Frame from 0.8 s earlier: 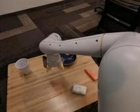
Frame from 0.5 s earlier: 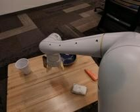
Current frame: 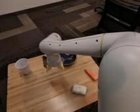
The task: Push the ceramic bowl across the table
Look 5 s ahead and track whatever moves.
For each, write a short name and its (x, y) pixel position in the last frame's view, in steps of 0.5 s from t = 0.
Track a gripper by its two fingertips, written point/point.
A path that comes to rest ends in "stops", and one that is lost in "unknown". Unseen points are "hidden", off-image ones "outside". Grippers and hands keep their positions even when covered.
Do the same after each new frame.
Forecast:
robot's right gripper: (49, 74)/(63, 72) (49, 74)/(63, 72) (49, 74)/(63, 72) (49, 74)/(63, 72) (49, 74)/(63, 72) (49, 74)/(63, 72) (49, 74)/(63, 72) (49, 74)/(63, 72) (50, 74)/(63, 72) (54, 72)/(67, 71) (60, 69)/(72, 68)

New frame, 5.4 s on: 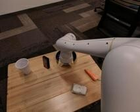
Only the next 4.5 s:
dark blue ceramic bowl: (66, 58) (66, 58) (66, 58) (66, 57) (66, 54) (68, 50) stops
robot's right gripper: (60, 69)/(72, 68) (63, 70)/(75, 68) (64, 71)/(75, 69) (64, 70)/(75, 67) (68, 60)/(78, 56) (65, 54)/(75, 50) (65, 57)/(76, 54) (66, 61)/(76, 58) (66, 63)/(76, 60) (67, 61)/(77, 58)

